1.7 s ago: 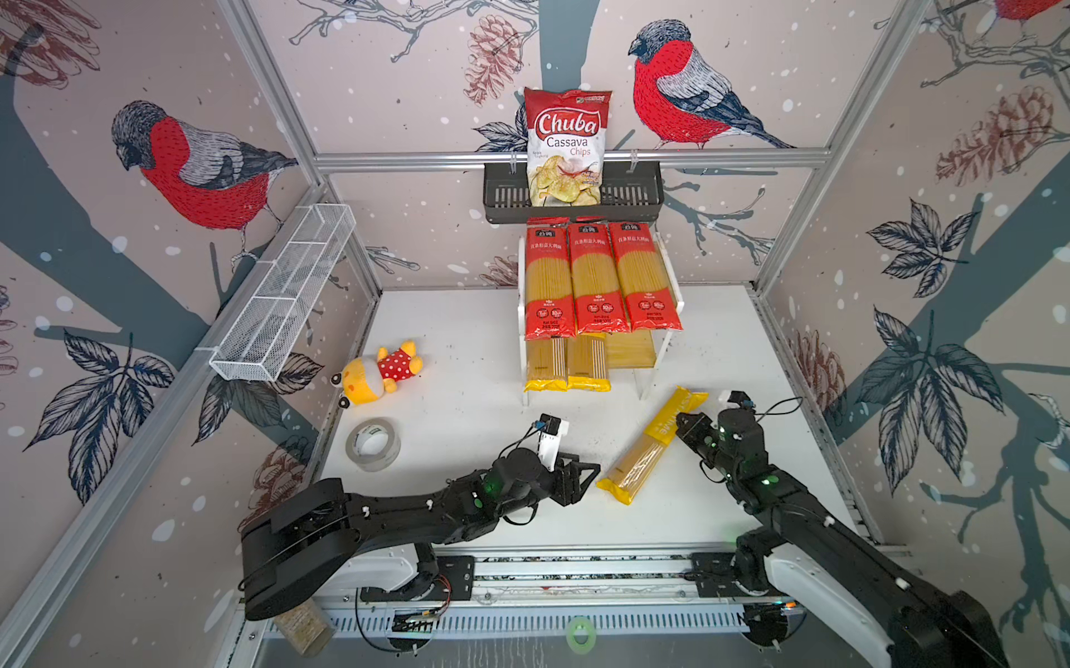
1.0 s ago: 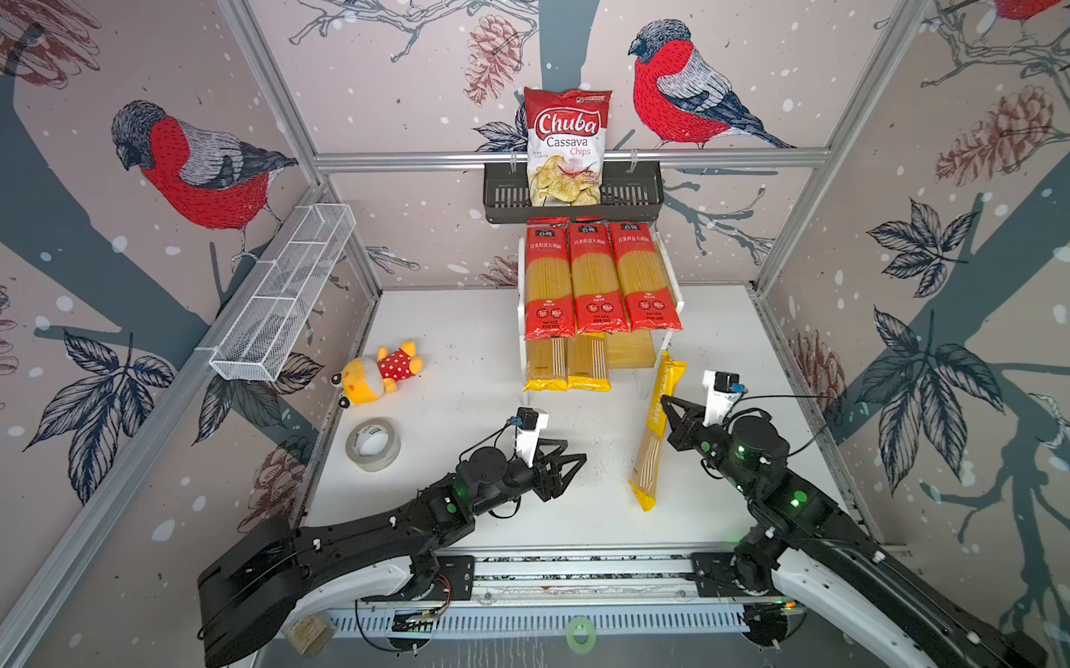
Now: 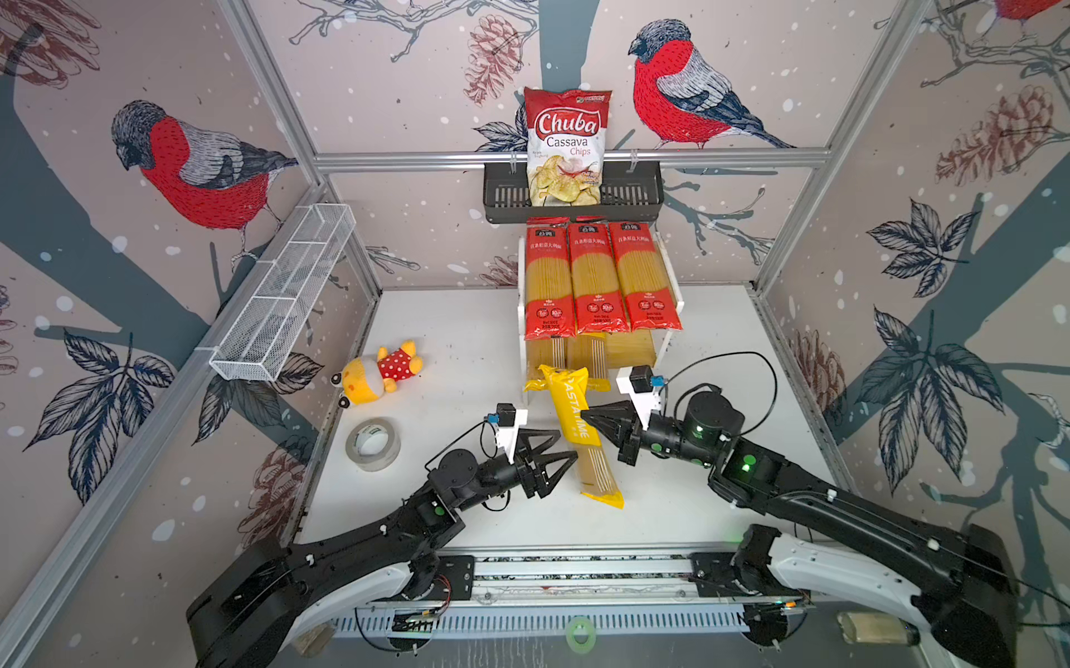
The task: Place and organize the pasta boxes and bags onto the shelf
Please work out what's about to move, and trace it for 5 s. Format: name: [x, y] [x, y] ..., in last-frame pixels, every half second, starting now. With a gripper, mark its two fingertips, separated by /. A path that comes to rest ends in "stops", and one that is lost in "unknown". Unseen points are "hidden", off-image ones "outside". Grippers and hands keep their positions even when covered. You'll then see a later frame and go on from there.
yellow spaghetti bag: [580, 436] [574, 436] [568, 436] [553, 436] [529, 421] [521, 414] [541, 421] [568, 420] [583, 410] [583, 402] [586, 392]
left gripper: [560, 433]/[578, 454] [564, 438]/[576, 451] [568, 443]/[574, 448] [556, 443]/[560, 446] [536, 427]/[540, 430] [529, 418]/[534, 421] [546, 424]/[551, 427] [572, 420]/[576, 423] [587, 406]/[590, 410] [585, 392]/[588, 397] [587, 382]/[590, 388]
right gripper: [583, 411]/[580, 416] [579, 407]/[576, 412] [574, 403]/[571, 408] [582, 399]/[573, 413] [583, 415]/[564, 435] [580, 435]/[560, 454] [589, 443]/[573, 460] [605, 442]/[587, 457] [617, 441]/[596, 453] [617, 440]/[602, 449] [615, 427]/[609, 432]

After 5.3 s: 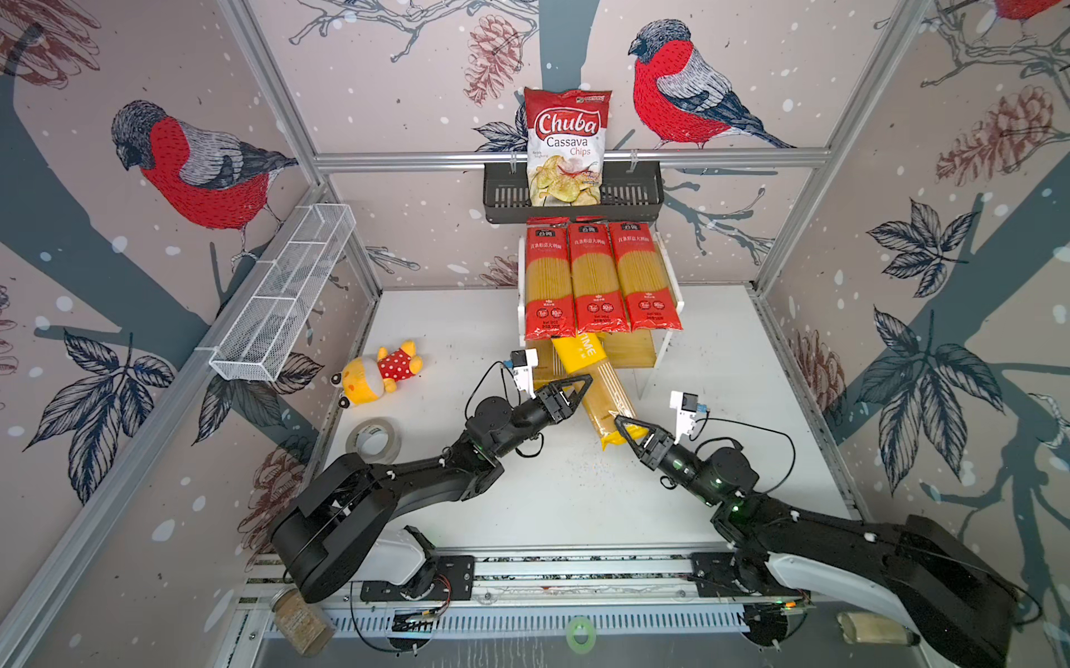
yellow spaghetti bag: [594, 381] [632, 344] [628, 330] stops
left gripper: [588, 374]/[592, 381] [567, 394]/[572, 397] [559, 410]/[564, 414] [556, 413]/[561, 416] [555, 415]/[558, 418] [541, 414]/[552, 416] [499, 408]/[527, 407] [422, 402]/[462, 393] [380, 410]/[421, 391] [395, 389]/[434, 376] [399, 379]/[440, 368]
right gripper: [619, 414]/[614, 419] [650, 379]/[645, 384] [642, 362]/[637, 367] [637, 363]/[632, 367] [636, 366]/[632, 369] [640, 374]/[635, 379] [662, 379]/[657, 384] [730, 376]/[725, 381] [751, 383]/[745, 389] [740, 379]/[760, 382] [729, 372]/[767, 372]

